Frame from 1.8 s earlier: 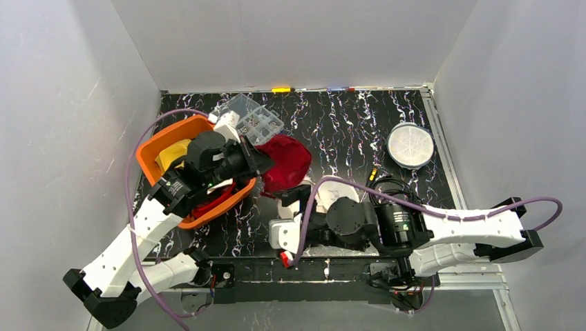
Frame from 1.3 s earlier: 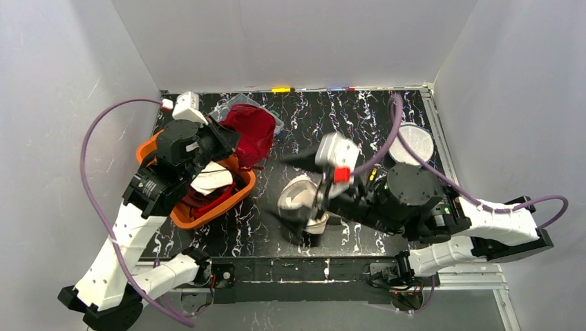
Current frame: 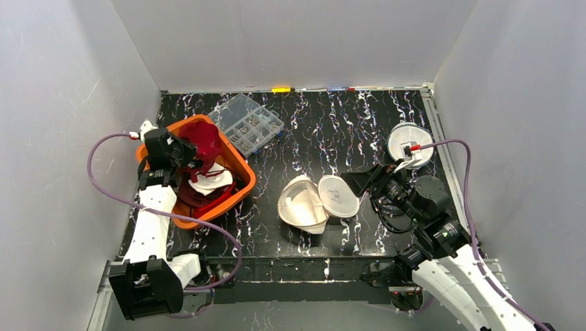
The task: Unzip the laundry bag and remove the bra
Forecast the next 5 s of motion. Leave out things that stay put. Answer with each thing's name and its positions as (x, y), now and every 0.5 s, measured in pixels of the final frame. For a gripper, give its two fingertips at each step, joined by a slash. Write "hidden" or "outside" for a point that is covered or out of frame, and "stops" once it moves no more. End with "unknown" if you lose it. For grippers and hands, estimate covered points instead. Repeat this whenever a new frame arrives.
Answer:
dark red bra: (200, 146) (205, 159) (210, 163) stops
white bra: (303, 207) (303, 207) (303, 207) (303, 207) (303, 207) (303, 207) (303, 207) (303, 207) (300, 209) (297, 212) (292, 215)
robot's left gripper: (191, 147)/(192, 146) (196, 163)/(197, 162) (178, 175)/(194, 159) (208, 156)/(208, 155) (199, 168)/(200, 167) (234, 161)/(249, 157) (269, 203)/(286, 204) (275, 212)/(282, 213) (275, 216)/(276, 217) (270, 217)/(271, 217) (265, 224)/(267, 224)
robot's right gripper: (342, 172)/(359, 170) (339, 179)/(356, 177) (341, 177)/(358, 175) (338, 180)/(355, 177) (334, 194)/(352, 193) (332, 185)/(350, 181) (304, 212)/(318, 203) (299, 224)/(312, 215) (301, 213)/(316, 204) (284, 213)/(299, 204) (274, 214)/(292, 202)

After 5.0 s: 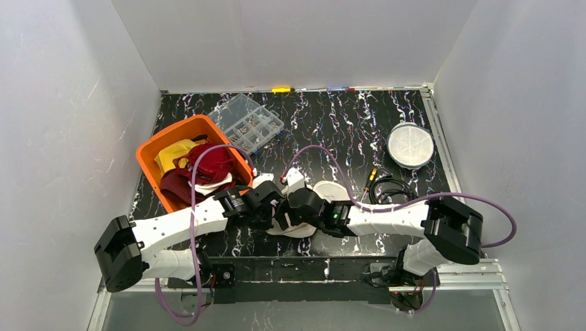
white mesh laundry bag with round lid: (309, 208) (307, 209) (308, 209) (309, 209) (313, 213) (318, 217) (323, 220) (326, 225) (326, 225) (325, 222) (323, 233)
white bra: (292, 215) (290, 216) (290, 216) (290, 216) (295, 216) (300, 216) (305, 216) (306, 220) (306, 220) (307, 213) (309, 210)
robot's left gripper: (265, 224)/(266, 224) (263, 226)/(264, 227) (263, 227)/(264, 228) (263, 228)/(264, 228) (264, 227)/(265, 227) (269, 224)/(270, 224) (278, 217)/(279, 217) (279, 225)/(280, 225) (279, 225)/(281, 226) (279, 224)/(280, 225) (285, 212)/(286, 212)
robot's right gripper: (275, 215)/(291, 204) (287, 211)/(292, 208) (278, 219)/(293, 208) (278, 224)/(295, 212) (285, 218)/(288, 216) (296, 214)/(297, 213) (309, 217)/(311, 216) (309, 226)/(320, 218) (312, 223)/(321, 217) (314, 214)/(314, 214) (308, 223)/(308, 223)

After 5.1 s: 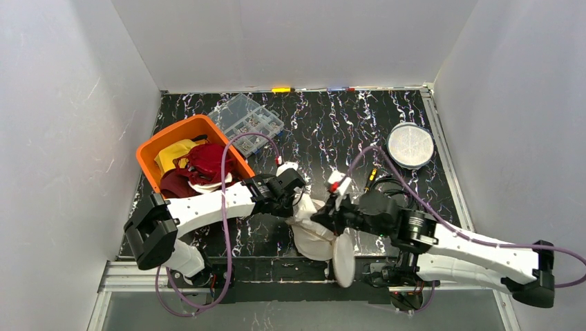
white mesh laundry bag with round lid: (322, 239) (318, 233) (306, 221) (299, 215) stops
white bra: (309, 210) (327, 182) (335, 159) (339, 153) (343, 154) (343, 154) (341, 152) (331, 154) (296, 147) (231, 149) (204, 168)
robot's left gripper: (285, 211)/(286, 211) (287, 208)/(288, 208) (290, 179)/(292, 179) (271, 176)/(297, 179) (291, 165)/(313, 165) (321, 162)/(342, 156) (331, 163)/(342, 158) (332, 158)/(333, 157) (296, 136)/(297, 136) (227, 138)/(229, 138) (188, 163)/(190, 162)
robot's right gripper: (311, 216)/(311, 216) (332, 184)/(332, 184) (344, 153)/(344, 153) (342, 160)/(342, 160) (341, 168)/(341, 168) (339, 164)/(339, 164) (330, 166)/(330, 166) (327, 186)/(334, 156) (315, 163)/(339, 129) (329, 106)/(359, 104) (361, 153)/(381, 160)

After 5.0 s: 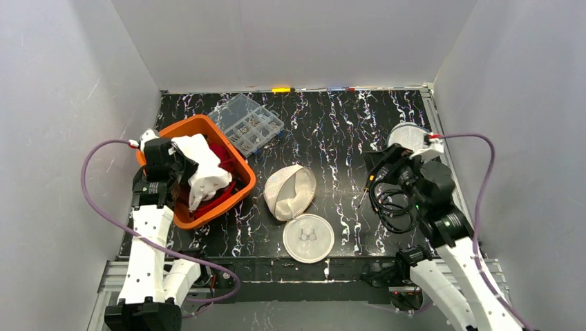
white bra: (202, 169) (207, 169) (205, 178) (204, 178) (204, 184) (202, 186) (200, 188) (200, 188) (194, 183) stops
robot's left gripper: (190, 164)/(192, 163) (195, 161)/(197, 160) (189, 178)/(191, 176) (172, 180)/(187, 164) (194, 168)/(197, 166) (189, 188)/(191, 186) (185, 191)/(192, 183) (221, 153)/(243, 151) (270, 159)/(289, 177) (282, 167)/(289, 187) (287, 169)/(287, 170)
robot's right gripper: (362, 153)/(382, 159) (350, 177)/(368, 180) (349, 181)/(366, 183) (350, 181)/(367, 183) (343, 182)/(360, 184) (341, 184)/(357, 185) (342, 190)/(359, 192) (339, 194)/(356, 197) (351, 190)/(372, 195) (344, 200)/(364, 204) (343, 206)/(361, 211)

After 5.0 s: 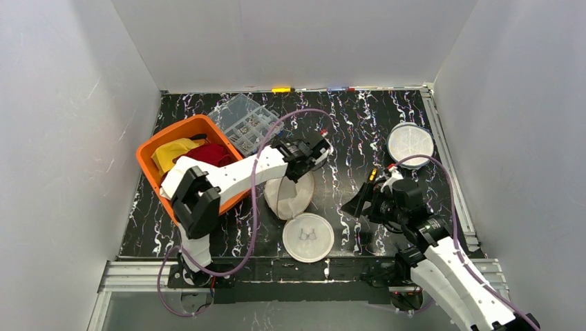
white mesh laundry bag with round lid: (299, 215) (294, 211) (292, 209) (290, 209) (302, 209) (312, 210) (317, 214) (315, 213) (317, 198) (329, 183) (335, 181)
robot's left gripper: (286, 169)/(287, 170) (268, 172)/(269, 172) (280, 173)/(281, 173) (278, 174)/(279, 173) (276, 185)/(277, 185) (291, 202)/(292, 201) (282, 205)/(283, 205) (279, 206)/(280, 206) (279, 205)/(280, 205) (294, 172)/(295, 171) (299, 195)/(300, 195)
robot's right gripper: (342, 207)/(361, 212) (332, 225)/(351, 230) (326, 226)/(341, 233) (322, 229)/(328, 231) (342, 217)/(342, 217) (365, 175)/(367, 175) (356, 213)/(370, 216) (358, 221)/(367, 224) (366, 211)/(366, 211) (379, 127)/(379, 127) (380, 158)/(380, 158)

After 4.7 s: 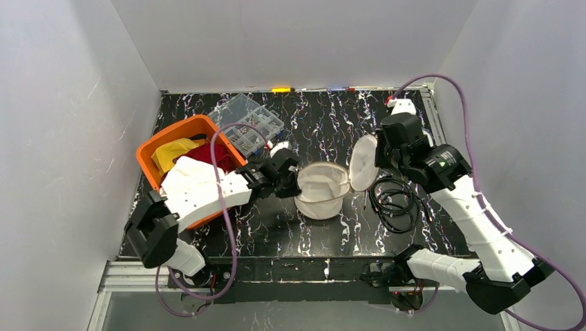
white mesh laundry bag with round lid: (336, 180) (335, 183) (334, 185) (331, 189) (326, 196) (323, 201) (321, 201) (321, 201) (321, 201) (318, 201) (309, 202)
robot's left gripper: (297, 191)/(299, 191) (296, 192)/(305, 192) (292, 182)/(301, 182) (297, 188)/(298, 188) (295, 197)/(296, 197) (286, 198)/(295, 199) (291, 186)/(309, 182) (298, 195)/(312, 189) (307, 192)/(312, 190) (310, 184)/(311, 184) (301, 194)/(302, 194)
robot's right gripper: (379, 153)/(379, 153) (379, 156)/(379, 156) (376, 161)/(376, 161) (355, 161)/(355, 161) (309, 177)/(324, 172) (332, 179)/(355, 178) (349, 187)/(370, 190) (354, 187)/(375, 190) (355, 187)/(375, 191) (355, 187)/(376, 190) (350, 193)/(369, 196)

